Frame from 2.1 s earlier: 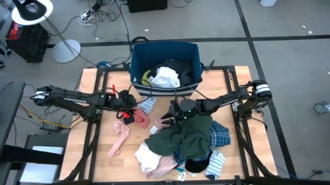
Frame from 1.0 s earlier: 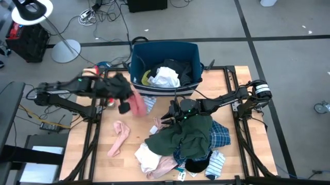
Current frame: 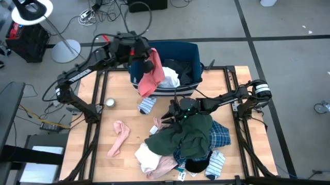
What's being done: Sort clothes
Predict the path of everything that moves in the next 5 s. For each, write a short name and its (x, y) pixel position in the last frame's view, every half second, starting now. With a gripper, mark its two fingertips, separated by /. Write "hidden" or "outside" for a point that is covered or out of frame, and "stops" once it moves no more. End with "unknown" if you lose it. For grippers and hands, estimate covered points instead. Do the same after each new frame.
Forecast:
coral pink cloth: (152, 74) (153, 81) stops
dark green garment: (184, 136) (184, 136) (184, 136) (184, 136) (184, 136) (184, 135) (184, 136) (181, 124) (176, 103) (173, 81) (174, 53)
robot's left gripper: (153, 48)/(154, 50) (147, 60)/(149, 64) (143, 72)/(145, 76) (129, 92)/(130, 96) (133, 106)/(134, 109) (136, 109)/(137, 112) stops
robot's right gripper: (162, 123)/(161, 119) (162, 122)/(162, 119) (163, 123)/(162, 119) (163, 122)/(163, 119) (166, 120)/(166, 116) (188, 116)/(188, 110) (192, 126)/(192, 120) (187, 123)/(187, 122) (180, 102)/(180, 102) (177, 50)/(177, 50) (172, 10)/(172, 10)

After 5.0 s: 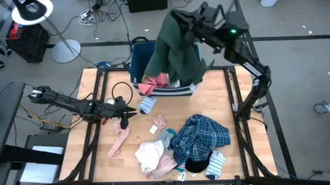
coral pink cloth: (153, 81) (151, 84) (146, 82) (143, 81) stops
dark green garment: (174, 53) (158, 64) (159, 70) (160, 74) stops
blue plaid garment: (199, 138) (199, 138) (199, 138) (199, 138) (199, 138) (199, 138) (199, 138) (199, 138) (198, 137) (195, 127) (193, 117)
robot's right gripper: (172, 10)/(172, 10) (154, 41)/(154, 41) (160, 74)/(160, 74) (158, 80)/(160, 78) (165, 62)/(169, 58) (182, 72)/(185, 66) (199, 110)/(201, 104) (205, 126)/(207, 121) (202, 131)/(204, 127) (203, 121)/(204, 120) (204, 95)/(204, 95)

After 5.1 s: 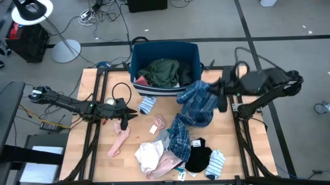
blue plaid garment: (192, 115) (177, 93) (168, 91) (168, 99) (168, 100) (168, 98) stops
robot's right gripper: (202, 87)/(202, 87) (175, 54)/(175, 54) (160, 36)/(160, 36) (164, 74)/(164, 74) (162, 76)/(164, 73) (174, 66)/(176, 61) (188, 92)/(190, 86) (190, 116)/(193, 110) (184, 132)/(187, 127) (175, 132)/(177, 128) (164, 121)/(164, 121)

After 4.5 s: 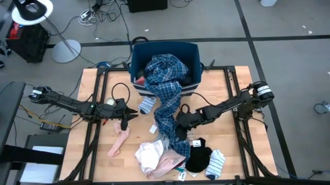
blue plaid garment: (168, 98) (166, 97) (164, 97) (162, 81) (162, 85) (163, 85) (163, 84) (163, 84) (162, 83) (161, 80) (162, 75)
robot's right gripper: (175, 132)/(177, 128) (164, 121)/(164, 121) (156, 73)/(156, 73) (171, 41)/(171, 41) (168, 70)/(168, 70) (167, 77)/(168, 76) (171, 65)/(174, 62) (172, 75)/(174, 72) (163, 87)/(164, 83) (159, 76)/(161, 73) (163, 84)/(165, 82)

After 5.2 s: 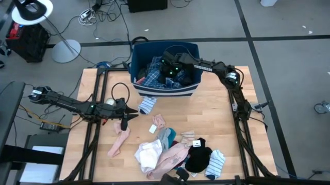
blue striped sock: (147, 105) (147, 105) (147, 105) (147, 105) (147, 105) (147, 105) (147, 105) (146, 110) (143, 108) (156, 73) hidden
robot's left gripper: (138, 112)/(139, 115) (138, 112)/(139, 115) (138, 112)/(138, 115) (138, 112)/(138, 115) (139, 110)/(140, 114) (141, 110)/(141, 113) (143, 111)/(143, 114) (142, 115)/(142, 115) (144, 97)/(144, 97) (156, 60)/(156, 60) (165, 75)/(165, 75)
robot's right gripper: (164, 82)/(166, 80) (173, 59)/(176, 57) (191, 77)/(192, 73) (195, 106)/(196, 102) (191, 115)/(192, 112) (190, 115)/(191, 112) (190, 115)/(190, 112) (190, 115)/(190, 112) (190, 115)/(190, 112) (190, 113)/(190, 109) (190, 112)/(190, 109)

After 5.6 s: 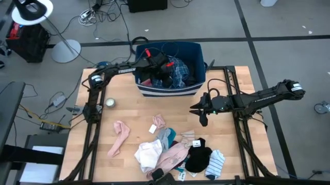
light pink sock: (120, 138) (120, 138) (120, 138) (120, 138) (119, 138) (118, 139) (120, 137) (130, 113) (140, 90) (147, 74) (151, 65)
robot's left gripper: (168, 82)/(168, 82) (168, 81)/(169, 82) (158, 67)/(159, 70) (134, 91)/(135, 93) (122, 115)/(124, 117) (119, 124)/(121, 126) (123, 125)/(123, 125) (128, 108)/(128, 108) (131, 67)/(131, 67) (145, 48)/(145, 48) (150, 69)/(151, 71)

